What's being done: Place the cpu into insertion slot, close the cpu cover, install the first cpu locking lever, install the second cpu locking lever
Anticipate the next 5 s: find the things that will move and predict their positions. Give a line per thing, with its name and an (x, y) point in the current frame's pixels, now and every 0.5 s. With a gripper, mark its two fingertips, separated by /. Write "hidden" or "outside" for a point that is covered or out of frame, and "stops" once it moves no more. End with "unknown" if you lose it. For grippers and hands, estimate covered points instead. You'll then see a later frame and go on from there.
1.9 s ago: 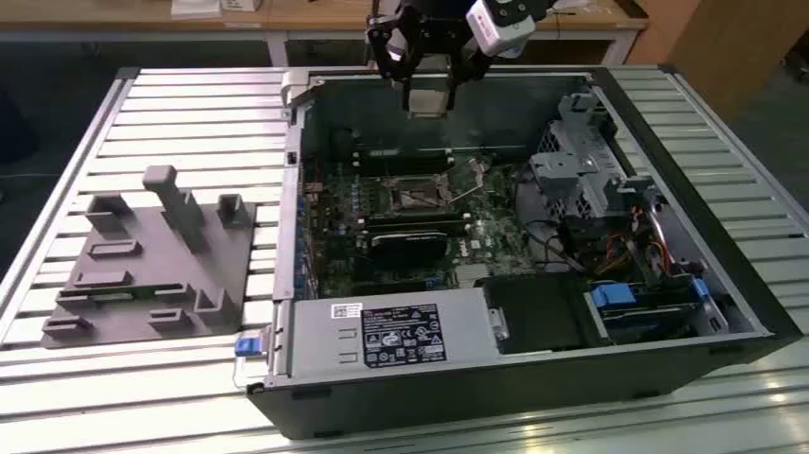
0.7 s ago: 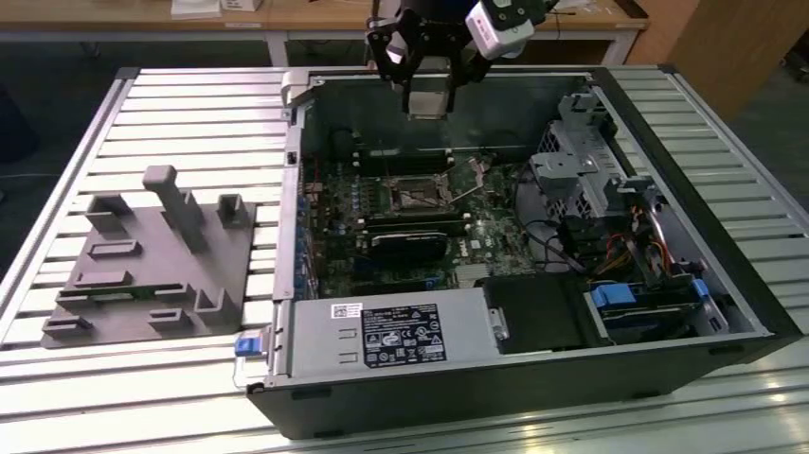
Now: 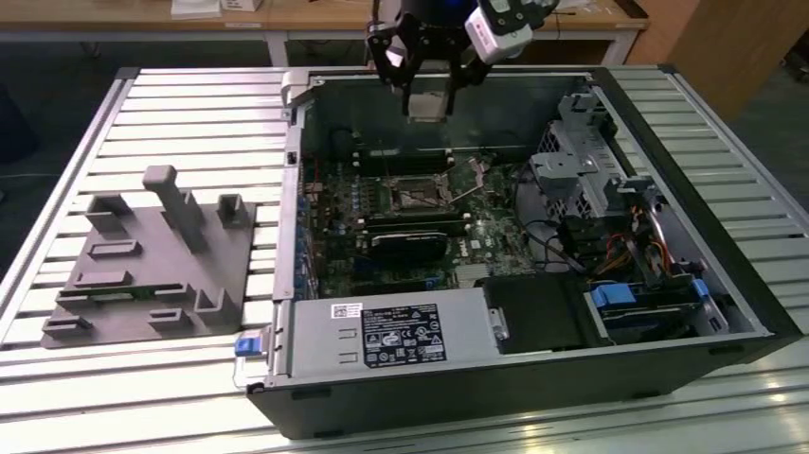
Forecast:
silver CPU chip: (426, 107) (426, 110) (426, 112) (425, 114) (425, 117) (425, 120) (425, 123) (425, 126) (424, 129) stops
gripper: (442, 124)/(407, 125) (441, 126)/(407, 127) (441, 128)/(407, 129) (441, 131)/(406, 131) (440, 133)/(406, 134) (440, 136)/(406, 137) (440, 139)/(406, 139) (439, 141)/(406, 142) (439, 143)/(406, 144) stops

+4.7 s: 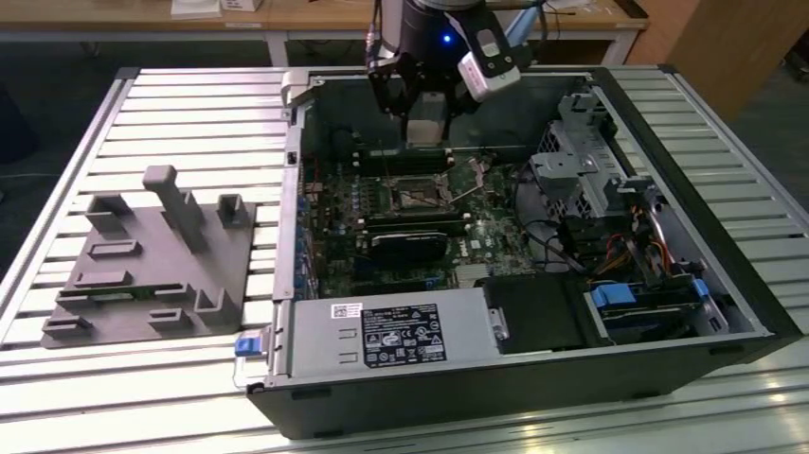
silver CPU chip: (423, 132) (423, 136) (423, 139) (423, 143) (422, 149) (422, 152) (422, 155) (422, 158) stops
gripper: (438, 147)/(405, 147) (438, 149)/(405, 150) (438, 153)/(405, 153) (437, 157)/(405, 158) (436, 161)/(404, 162) (436, 164)/(404, 165) (435, 167)/(404, 168) (435, 170)/(404, 171) stops

